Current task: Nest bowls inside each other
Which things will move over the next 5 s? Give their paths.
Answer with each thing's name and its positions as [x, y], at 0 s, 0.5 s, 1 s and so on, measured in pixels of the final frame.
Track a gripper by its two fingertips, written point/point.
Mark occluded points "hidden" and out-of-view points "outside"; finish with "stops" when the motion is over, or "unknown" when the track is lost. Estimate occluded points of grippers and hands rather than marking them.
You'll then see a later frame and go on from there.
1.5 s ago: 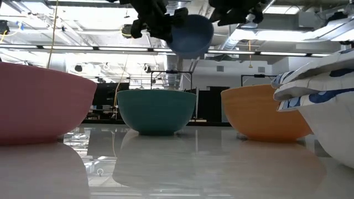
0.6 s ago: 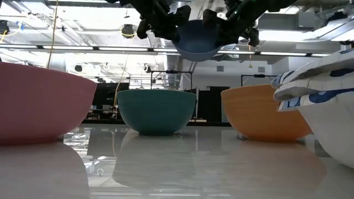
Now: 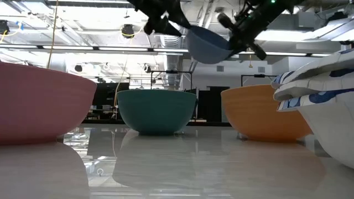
blue bowl: [209, 45] [264, 23] [320, 1] [334, 17] [341, 27] [340, 34] [342, 41] stops
robot's left gripper: [180, 35]/[189, 29] outside outside [134, 3]/outside [134, 4]/outside [134, 5]/outside [133, 5]/outside [133, 5]/outside [132, 8]/outside [132, 8]/outside [130, 11]/[135, 1]
robot's right gripper: [217, 60]/[217, 60] [263, 29]/[263, 29] outside outside outside outside outside outside outside outside outside

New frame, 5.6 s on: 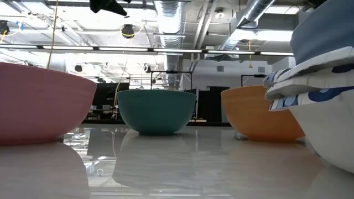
orange bowl: [270, 112] [270, 112] [267, 102] [260, 77] [253, 52] hidden hidden hidden [334, 4] [339, 11] [340, 26]
robot's left gripper: [127, 15]/[131, 3] [124, 18]/[129, 6] [124, 18]/[129, 7] [123, 22]/[129, 12] [124, 23]/[129, 11] [127, 26]/[132, 13] stops
robot's right gripper: [340, 41]/outside [298, 81]/[315, 83] [287, 107]/[303, 109] [285, 109]/[286, 109] [273, 87]/[273, 88] [263, 3]/[263, 4] outside outside outside outside outside

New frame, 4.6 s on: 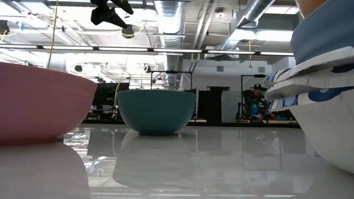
orange bowl: [340, 12] [340, 30] [342, 34] [346, 29] stops
robot's left gripper: [127, 28]/[133, 15] [127, 28]/[133, 15] [129, 32]/[134, 20] [131, 38]/[137, 27] [131, 38]/[137, 27] [131, 38]/[137, 26] stops

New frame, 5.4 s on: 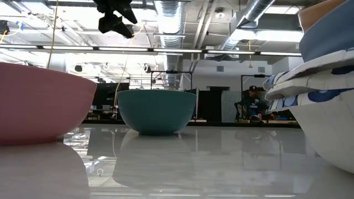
white bowl: hidden hidden hidden hidden hidden hidden hidden hidden [154, 18] [166, 13] [180, 19]
robot's left gripper: [132, 37]/[136, 24] [132, 37]/[137, 24] [132, 37]/[137, 24] [132, 37]/[137, 24] [137, 61]/[140, 54] [147, 94]/[145, 94] [142, 114]/[140, 116] [141, 91]/[141, 91] [154, 34]/[154, 34] [162, 29]/[162, 29] [173, 37]/[173, 37]
robot's right gripper: outside outside outside [349, 21]/[349, 22] [310, 49]/[310, 55] [307, 48]/[308, 57] [310, 51]/[312, 60] [278, 69]/[286, 72] [221, 31]/[226, 35] outside [190, 3]/[195, 2]

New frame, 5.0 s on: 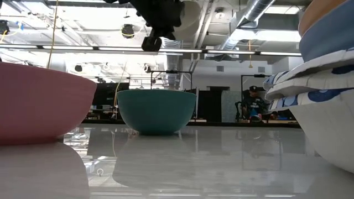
white bowl: [180, 19] [184, 17] [189, 21] [193, 27] hidden hidden hidden hidden [347, 16] [347, 18] [350, 16]
robot's left gripper: [173, 37]/[173, 37] [176, 34]/[176, 34] [182, 33]/[182, 33] [182, 11]/[182, 20] outside outside outside outside outside [140, 13]/outside [151, 36]/[151, 21]
robot's right gripper: [190, 3]/[195, 2] [194, 12]/[199, 12] [198, 19]/[199, 19] [205, 34]/[205, 34] [228, 18]/[228, 18] outside outside outside outside outside outside

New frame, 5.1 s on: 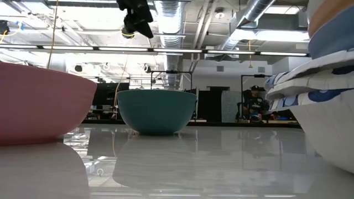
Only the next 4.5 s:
teal bowl: [157, 111] [157, 111] [157, 111] [153, 108] [156, 104] [158, 99] [174, 51] [177, 32] [182, 27] [189, 27]
robot's left gripper: [152, 37]/[153, 22] [155, 55]/[157, 44] [140, 95]/[144, 90] [132, 109]/[135, 104] [138, 110]/[138, 110] [152, 93]/[152, 93] [159, 43]/[159, 43] [157, 28]/[157, 28] [163, 20]/[163, 20] [170, 18]/[172, 18]
robot's right gripper: outside outside outside outside/[353, 61] [321, 52]/[322, 66] [259, 48]/[265, 59] [215, 28]/[224, 31] [197, 14]/[209, 16] [197, 22]/[208, 25] [204, 33]/[205, 33]

